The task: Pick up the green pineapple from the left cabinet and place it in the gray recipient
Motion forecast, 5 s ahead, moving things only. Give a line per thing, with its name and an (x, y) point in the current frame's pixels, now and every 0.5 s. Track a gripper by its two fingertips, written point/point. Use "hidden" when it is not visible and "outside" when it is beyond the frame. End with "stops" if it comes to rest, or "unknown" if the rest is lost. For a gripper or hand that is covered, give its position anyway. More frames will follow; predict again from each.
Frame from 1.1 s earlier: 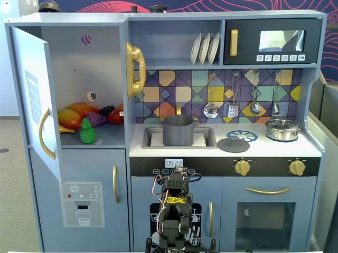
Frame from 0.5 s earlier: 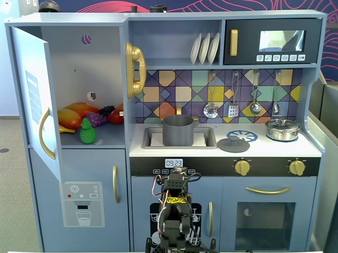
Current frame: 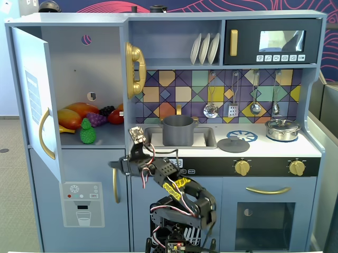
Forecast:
green toy pineapple: (88, 132) (88, 132) (88, 132) (88, 132) (88, 132) (84, 128) (107, 115) (142, 101) hidden hidden hidden
black robot gripper: (108, 164)/(110, 163) (96, 150)/(101, 146) (85, 143)/(105, 135) (77, 141)/(101, 132) (71, 138)/(94, 129) (71, 132)/(88, 126) (97, 119)/(111, 114) (134, 104)/(149, 100) (153, 104)/(166, 102) (172, 105)/(184, 105) (172, 106)/(190, 106)

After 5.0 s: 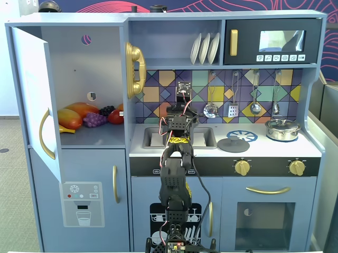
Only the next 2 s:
black robot gripper: (172, 106)/(190, 106) (174, 129)/(182, 128) (174, 163)/(177, 163) (174, 172)/(177, 172) (174, 172)/(177, 172)

